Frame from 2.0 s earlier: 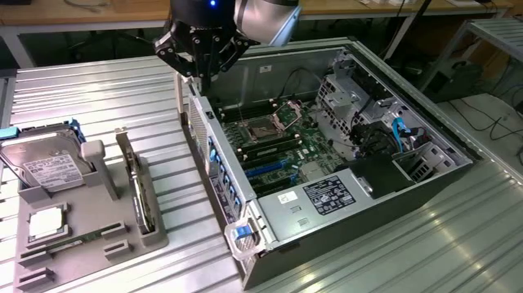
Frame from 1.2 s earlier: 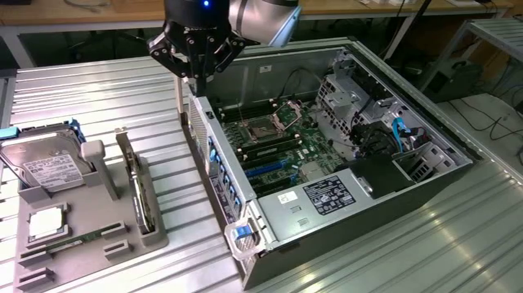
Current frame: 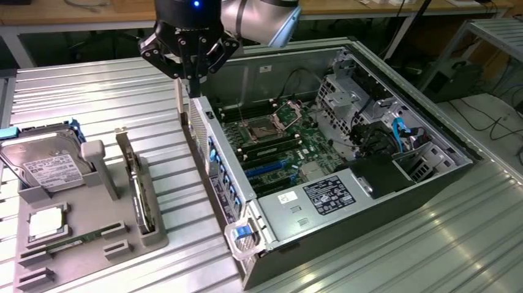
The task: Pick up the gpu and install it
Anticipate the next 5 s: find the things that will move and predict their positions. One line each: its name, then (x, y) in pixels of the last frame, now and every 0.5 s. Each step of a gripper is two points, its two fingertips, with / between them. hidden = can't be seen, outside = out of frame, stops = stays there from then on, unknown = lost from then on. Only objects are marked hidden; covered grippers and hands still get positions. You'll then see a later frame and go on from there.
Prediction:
gripper: (195, 93)/(194, 94) (193, 94)/(192, 94) (191, 94)/(190, 94) (189, 94)/(189, 95) (187, 95)/(187, 95) (186, 95)/(185, 95) (184, 95)/(183, 96) (182, 96)/(182, 96) (180, 96)/(180, 96) stops

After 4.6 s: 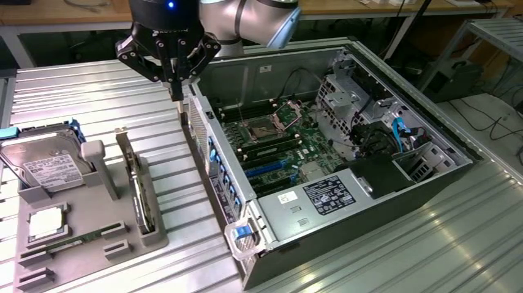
gripper: (178, 97)/(177, 97) (176, 97)/(176, 97) (174, 97)/(174, 97) (172, 98)/(171, 98) (170, 98)/(169, 98) (166, 99)/(166, 99) (161, 100)/(160, 100) (155, 100)/(154, 101) (149, 102)/(148, 102) (143, 103)/(142, 103) (137, 103)/(137, 103)

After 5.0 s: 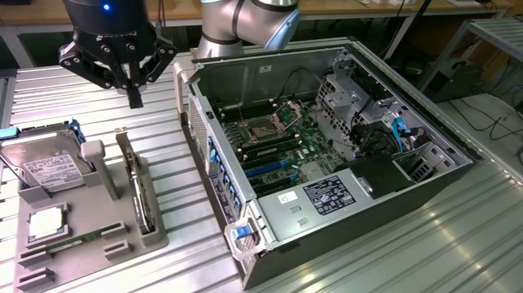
gripper: (137, 103)/(137, 103) (132, 104)/(132, 104) (126, 105)/(126, 105) (121, 106)/(121, 106) (115, 107)/(115, 107) (109, 108)/(108, 108) (104, 109)/(104, 109) (100, 110)/(99, 110) stops

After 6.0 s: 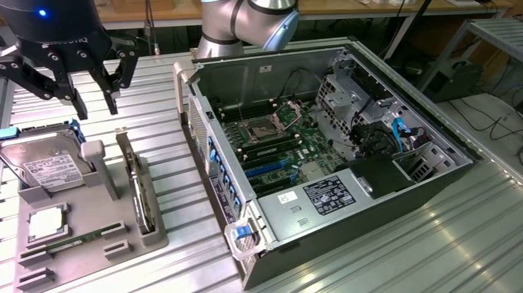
gripper: (113, 109)/(86, 114) (114, 116)/(87, 121) (115, 124)/(88, 129) (117, 133)/(89, 138) (118, 135)/(90, 140) (119, 138)/(92, 144) (120, 141)/(93, 147) (122, 146)/(96, 152) (124, 151)/(98, 157) (126, 156)/(100, 162) (130, 159)/(105, 165)

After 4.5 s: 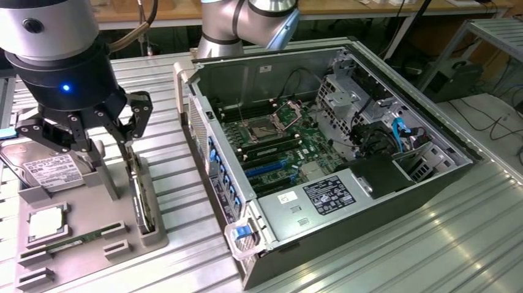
gripper: (126, 156)/(100, 162) (130, 159)/(105, 165) (134, 163)/(109, 169) (136, 167)/(112, 173) (138, 171)/(114, 177) (139, 176)/(116, 182) (140, 179)/(118, 185) (144, 182)/(122, 188) (148, 186)/(122, 193) (151, 188)/(121, 196) (152, 190)/(122, 198)

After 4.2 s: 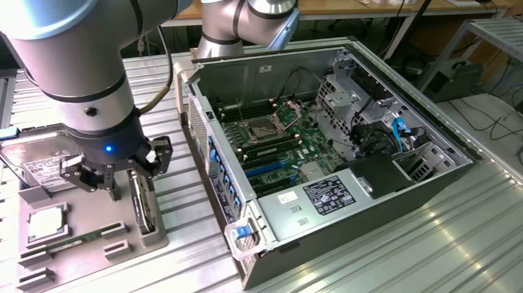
gripper: (150, 186)/(120, 195) (151, 189)/(121, 197) (152, 190)/(122, 198) (152, 191)/(123, 199) (153, 192)/(125, 200) (153, 195)/(126, 202) (154, 195)/(126, 203) (152, 196)/(128, 202) (146, 198)/(135, 201) stops

